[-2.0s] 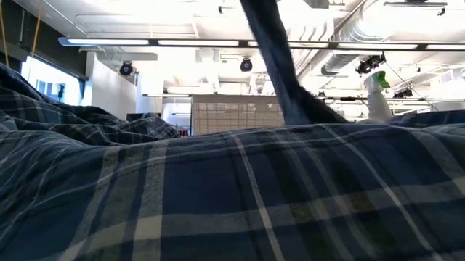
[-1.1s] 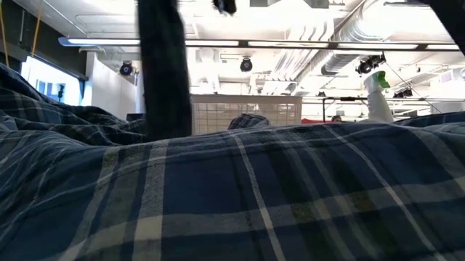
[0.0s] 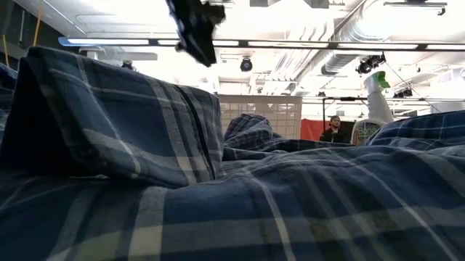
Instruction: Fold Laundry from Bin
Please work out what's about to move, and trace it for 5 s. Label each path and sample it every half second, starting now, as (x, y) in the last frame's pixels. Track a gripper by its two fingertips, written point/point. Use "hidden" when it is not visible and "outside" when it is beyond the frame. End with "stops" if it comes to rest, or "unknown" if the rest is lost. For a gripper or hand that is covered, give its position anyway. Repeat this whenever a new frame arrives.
blue plaid shirt: (218, 173) (218, 173) (222, 171) (236, 164) stops
robot's left gripper: (210, 72)/(214, 69) (236, 122)/(247, 113) (264, 103)/(265, 103) (227, 65)/(227, 65) (223, 69)/(223, 69) (237, 56)/(237, 56) (224, 76)/(224, 76) (230, 73)/(230, 73) (233, 71)/(233, 71) (233, 71)/(233, 71) (237, 63)/(237, 63)
robot's right gripper: outside (384, 1)/(395, 22) (416, 21)/(427, 47) outside outside outside outside outside outside outside outside

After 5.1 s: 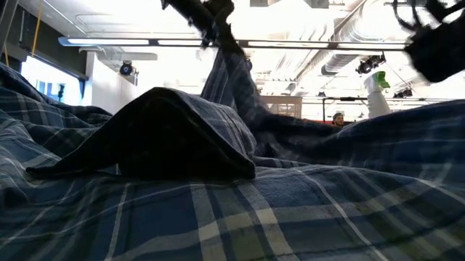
blue plaid shirt: (238, 166) (255, 158) (255, 158) (251, 161) (251, 159) (236, 178) (237, 180) (255, 173) (280, 159) (283, 158) (287, 153)
robot's left gripper: (241, 51)/(241, 51) (241, 46)/(241, 46) (209, 111)/(209, 111) (184, 118)/(184, 118) (170, 116)/(170, 116) (154, 127)/(154, 128) (157, 115)/(161, 114) (176, 131)/(179, 132) (201, 110)/(203, 109) (207, 150)/(210, 150) (191, 92)/(193, 91)
robot's right gripper: outside outside outside outside (432, 46)/(432, 53) (387, 54)/(397, 105) (326, 116)/(334, 133) (437, 197)/(438, 198) (346, 123)/(346, 123) (419, 199)/(419, 199) (369, 131)/(369, 131)

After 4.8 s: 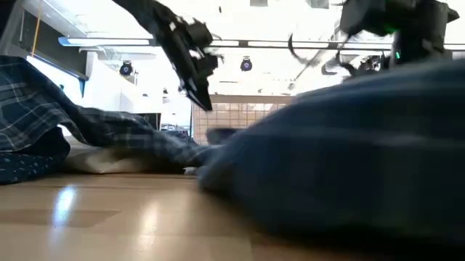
blue plaid shirt: (287, 156) (287, 149) (287, 149) (287, 149) (287, 149) (287, 148) (286, 148) (286, 148) (285, 147) (288, 143) (300, 139)
robot's left gripper: (207, 109)/(210, 109) (165, 106)/(168, 104) (107, 62)/(108, 53) outside outside outside outside outside outside outside outside
robot's right gripper: (400, 159)/(400, 159) (327, 78)/(333, 89) (314, 82)/(320, 91) (309, 97)/(311, 102) (318, 94)/(319, 100) (341, 88)/(340, 95) (337, 50)/(337, 59) (325, 28)/(325, 36) (326, 29)/(326, 37) outside/(310, 8) outside

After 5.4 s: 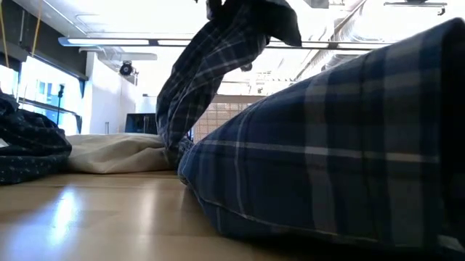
blue plaid shirt: (309, 136) (309, 136) (309, 136) (309, 136) (309, 136) (309, 136) (313, 134) stops
robot's left gripper: outside outside outside outside outside outside (174, 4)/outside (169, 85)/(166, 77) (173, 127)/(166, 129) (184, 136)/(173, 139) (174, 117)/(174, 117)
robot's right gripper: outside (258, 14)/outside outside outside outside outside outside outside outside outside outside

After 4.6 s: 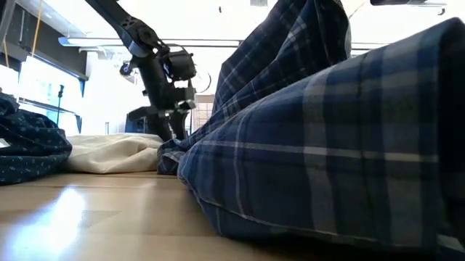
blue plaid shirt: (318, 132) (316, 134) (318, 134) (318, 134) (311, 131) (256, 145) (239, 149) (239, 149) (239, 152) (234, 162) (232, 166)
robot's left gripper: (182, 143)/(172, 146) (176, 100)/(176, 100) (192, 91)/(193, 90) (182, 149)/(190, 148) (192, 103)/(192, 103) (191, 70)/(191, 70) (173, 116)/(175, 116) (145, 84)/(146, 82) (137, 116)/(136, 113) (154, 108)/(152, 107) (151, 129)/(143, 132)

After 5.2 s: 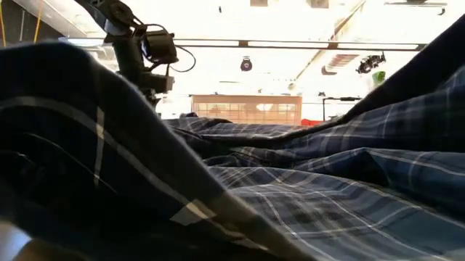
blue plaid shirt: (232, 167) (253, 140) (242, 141) (231, 144) (258, 135) (253, 137) (240, 141) (234, 144) (232, 148) (230, 151) (225, 154)
robot's left gripper: (152, 128)/(148, 130) (179, 62)/(179, 62) (160, 82)/(160, 82) (142, 100)/(142, 100) (149, 100)/(148, 101) (157, 67)/(157, 67) (145, 70)/(145, 70) (143, 88)/(143, 88) (144, 96)/(144, 96) (147, 95)/(147, 95) (148, 86)/(148, 86)
robot's right gripper: outside outside outside outside outside outside outside (313, 73)/(313, 73) (293, 71)/(293, 71) (362, 107)/(371, 122) (275, 30)/(277, 37)

